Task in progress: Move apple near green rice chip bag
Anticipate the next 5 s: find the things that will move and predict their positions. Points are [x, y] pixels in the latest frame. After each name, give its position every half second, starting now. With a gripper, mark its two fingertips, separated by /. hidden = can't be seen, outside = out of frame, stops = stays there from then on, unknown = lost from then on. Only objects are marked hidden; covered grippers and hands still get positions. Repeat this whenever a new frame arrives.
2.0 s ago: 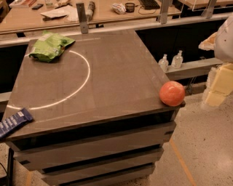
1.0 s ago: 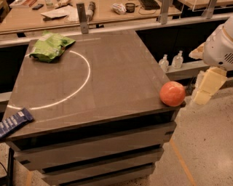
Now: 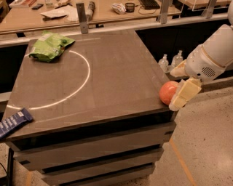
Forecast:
red apple: [172, 94] [170, 96] [169, 97] [160, 78] [141, 50] [115, 36] [98, 27] [94, 28] [91, 29] [83, 32] [75, 35]
robot gripper: [173, 108]/[171, 73] [168, 109]/[167, 84] [166, 110]/[165, 88] [156, 91]/[156, 69] [135, 63]/[138, 42] [110, 48]/[114, 28] [92, 37]/[98, 19] [88, 38]/[94, 20] [84, 39]/[91, 21] [76, 41]/[83, 25] [68, 43]/[75, 28]

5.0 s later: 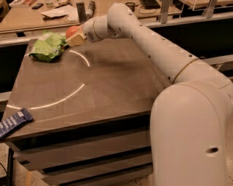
red apple: [75, 35] [70, 40] [68, 43] [67, 44] [67, 44] [70, 44] [74, 44] [79, 42] [82, 41] [78, 41] [78, 40]
robot gripper: [68, 43]/[75, 28] [64, 47]/[70, 33] [62, 50]/[68, 36] [60, 51]/[67, 37] [60, 51]/[66, 37] [57, 57]/[70, 34] [58, 58]/[74, 32] [60, 57]/[77, 31] [63, 56]/[80, 30] [66, 55]/[83, 30] [75, 53]/[93, 28]

